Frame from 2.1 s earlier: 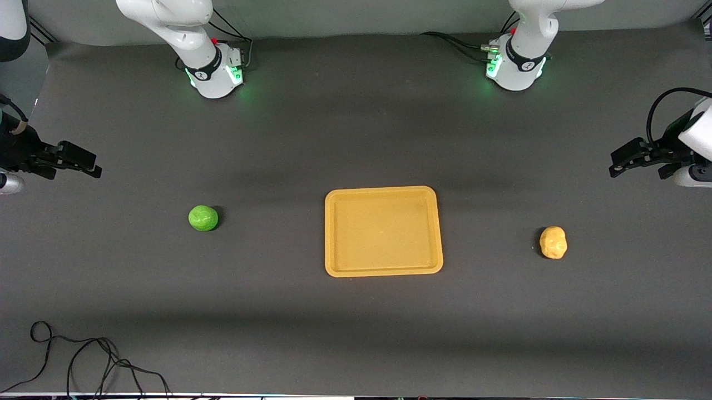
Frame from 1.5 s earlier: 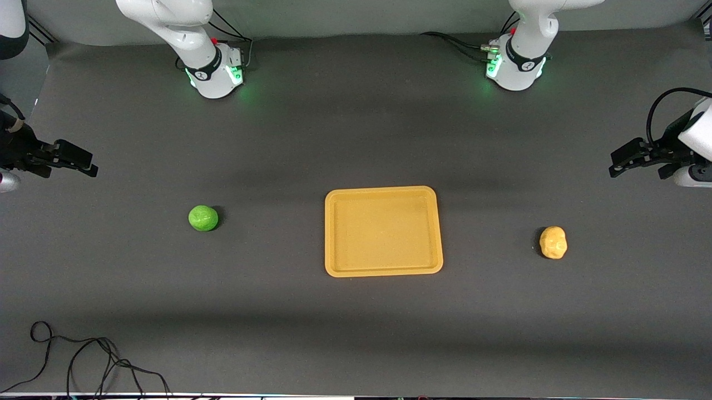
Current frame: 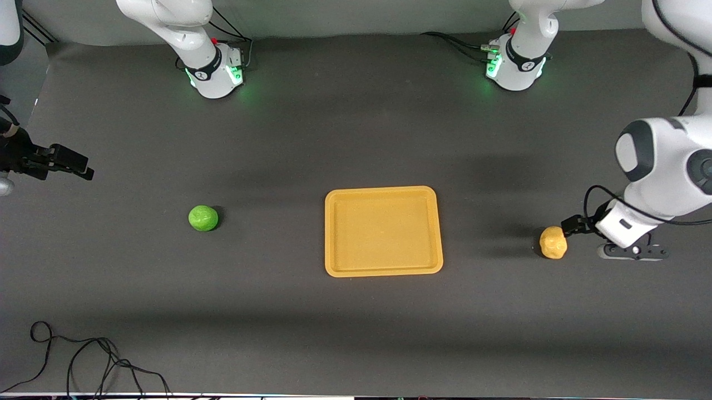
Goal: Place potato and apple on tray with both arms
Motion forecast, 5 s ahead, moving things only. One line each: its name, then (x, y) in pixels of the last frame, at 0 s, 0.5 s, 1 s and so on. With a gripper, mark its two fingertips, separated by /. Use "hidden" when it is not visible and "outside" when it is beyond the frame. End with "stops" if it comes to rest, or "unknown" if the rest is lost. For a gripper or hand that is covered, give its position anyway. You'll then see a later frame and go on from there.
yellow potato: (553, 242) (553, 242) (553, 242) (531, 223) (509, 203) (462, 199) (431, 206) hidden (424, 226) stops
robot's left gripper: (566, 234)/(602, 235) (545, 244)/(577, 245) (540, 245)/(563, 245) (541, 243)/(563, 243) (524, 205)/(549, 202) (443, 199)/(466, 194) (421, 223)/(442, 218) (417, 229)/(437, 225) (410, 227)/(437, 222) (408, 228)/(437, 222) (443, 236)/(477, 229)
robot's right gripper: (48, 176)/(90, 176) (45, 178)/(88, 178) (46, 177)/(89, 177) (54, 180)/(96, 180) (57, 180)/(98, 179) (60, 178)/(102, 177) (56, 178)/(98, 178) (51, 177)/(94, 177) (52, 177)/(95, 176) (61, 179)/(102, 177) (117, 200)/(152, 197)

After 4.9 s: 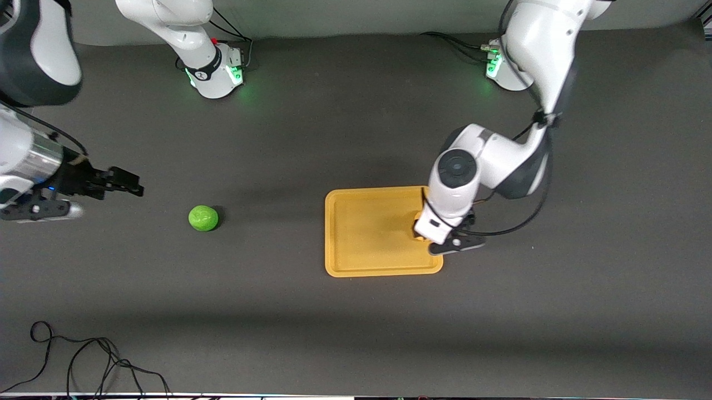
green apple: (202, 218) (202, 218) (202, 218) (202, 218) (202, 218) (202, 218) (203, 219) (236, 223) (322, 227) (363, 227) (375, 228)
robot's left gripper: (427, 236)/(460, 229) (507, 223)/(546, 220) (585, 198)/(630, 198) (596, 177)/(643, 178) (600, 174)/(647, 175) (605, 173)/(652, 174) stops
robot's right gripper: (105, 196)/(141, 193) (163, 210)/(193, 207) (175, 208)/(203, 206) (181, 213)/(208, 212) (178, 216)/(207, 215) (186, 218)/(213, 217) (190, 219)/(212, 218) (224, 221)/(251, 220) (315, 226)/(341, 226) (364, 222)/(388, 223) (362, 226)/(386, 227)

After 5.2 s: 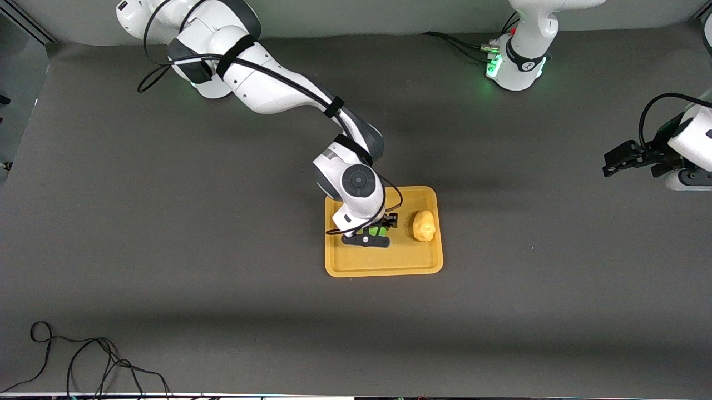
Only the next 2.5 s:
robot's right gripper: (361, 226)/(385, 227) (359, 227)/(387, 229) (341, 234)/(373, 239) (248, 221)/(284, 227) (127, 203)/(166, 207) (61, 164)/(102, 169)

